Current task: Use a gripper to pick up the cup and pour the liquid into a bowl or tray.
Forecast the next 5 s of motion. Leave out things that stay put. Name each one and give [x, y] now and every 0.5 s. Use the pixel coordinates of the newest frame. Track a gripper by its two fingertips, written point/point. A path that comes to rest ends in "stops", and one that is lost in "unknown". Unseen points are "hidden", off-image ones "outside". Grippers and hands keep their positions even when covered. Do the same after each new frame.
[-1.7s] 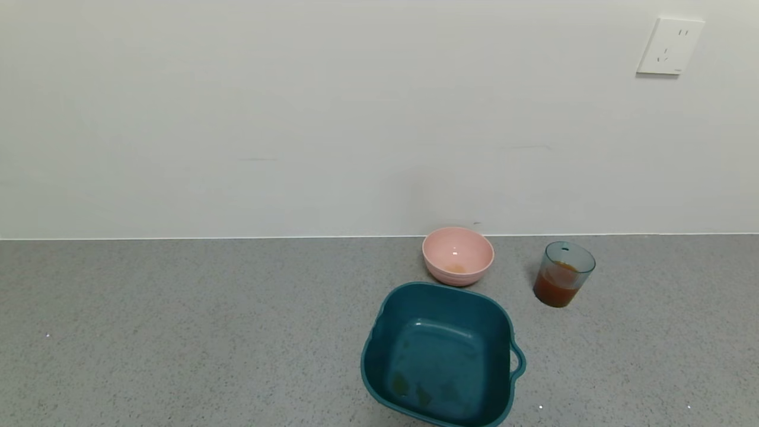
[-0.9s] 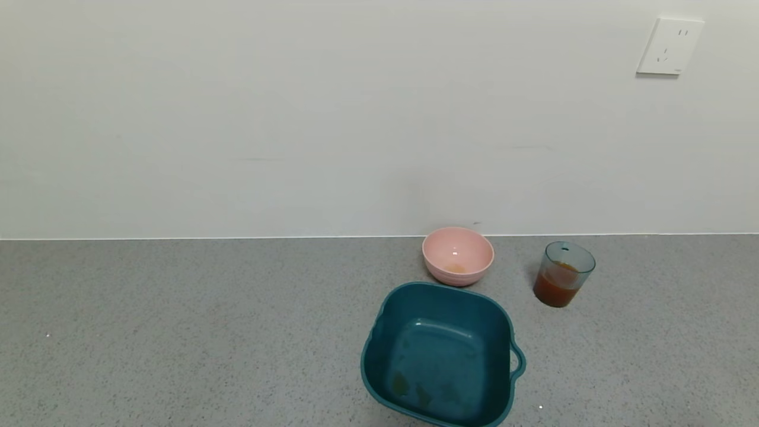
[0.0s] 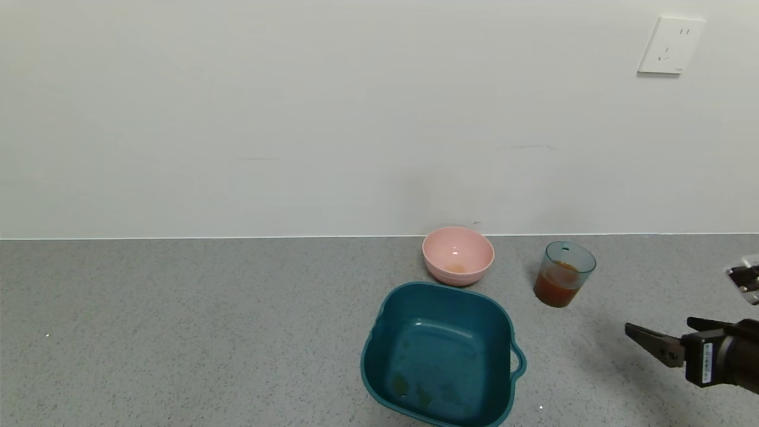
robot's right gripper: [636, 328]/[698, 322] [581, 324]/[632, 316] [558, 318]/[604, 312] [549, 311]/[594, 304] [548, 307]/[592, 301] [544, 294]/[587, 289] [543, 282]/[586, 278] [540, 278]/[582, 274] [539, 277]/[579, 273] [542, 277]/[575, 274] [553, 271]/[586, 268]

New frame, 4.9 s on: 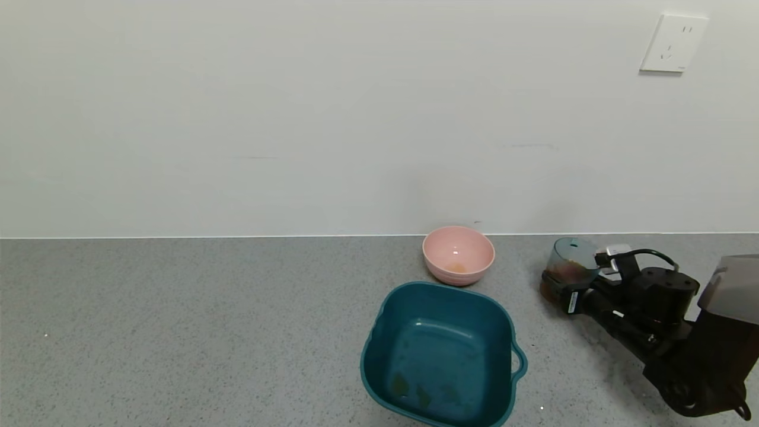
translucent blue cup: [570, 269] [574, 244] [577, 219] [563, 203] [540, 202] [527, 211] [518, 216] [509, 218] [503, 212] stops
robot's right gripper: [548, 274]/[581, 271] [565, 258]/[599, 255] [564, 222]/[599, 219] [539, 208]/[575, 203] [520, 206]/[556, 197] [511, 221]/[544, 206] [506, 230]/[536, 210] [499, 233]/[527, 210] [496, 228]/[519, 201] [497, 222]/[514, 192] [501, 223]/[515, 192]

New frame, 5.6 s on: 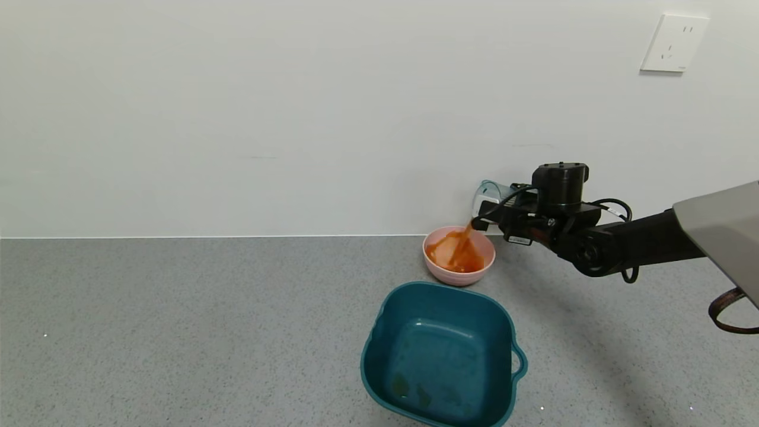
translucent blue cup: [502, 205] [504, 201] [500, 197] [496, 196] [492, 195] [490, 193] [489, 196] [489, 201] [496, 209] [509, 220] [524, 225]
robot's right gripper: [504, 219]/[514, 187] [507, 215]/[515, 182] [505, 209]/[511, 176] [503, 205]/[506, 172] [500, 204]/[497, 170] [502, 201]/[495, 169] [501, 200]/[493, 168] [501, 202]/[495, 169] [503, 224]/[506, 188] [502, 240]/[516, 205] [511, 240]/[538, 216]

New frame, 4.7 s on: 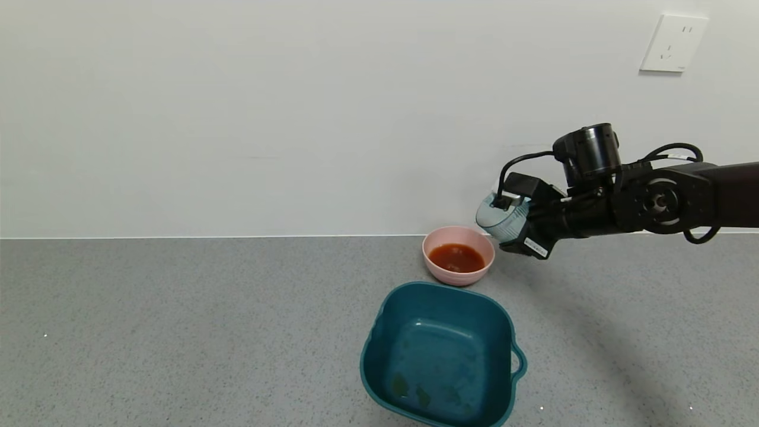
translucent blue cup: [511, 223] [530, 226] [548, 217] [568, 220] [562, 231] [558, 245] [554, 258] [553, 265] stops
robot's right gripper: [504, 242]/[522, 210] [515, 240]/[546, 221] [529, 224]/[565, 213] [544, 225]/[582, 222] [537, 236]/[574, 235] [535, 251]/[570, 251] [535, 264]/[568, 263] [532, 263]/[570, 262] [531, 259]/[573, 258] [537, 268]/[581, 265] [577, 281]/[628, 276]

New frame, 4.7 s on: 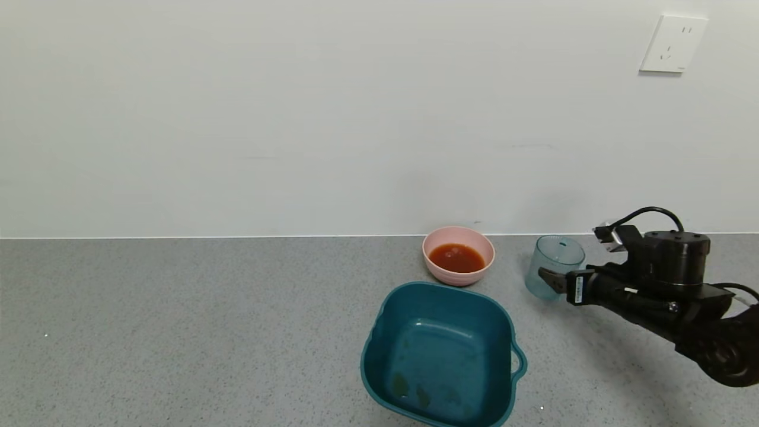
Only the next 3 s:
robot's right gripper: [545, 271]/[591, 267] [604, 287]/[661, 281] [755, 315]/outside outside outside outside outside

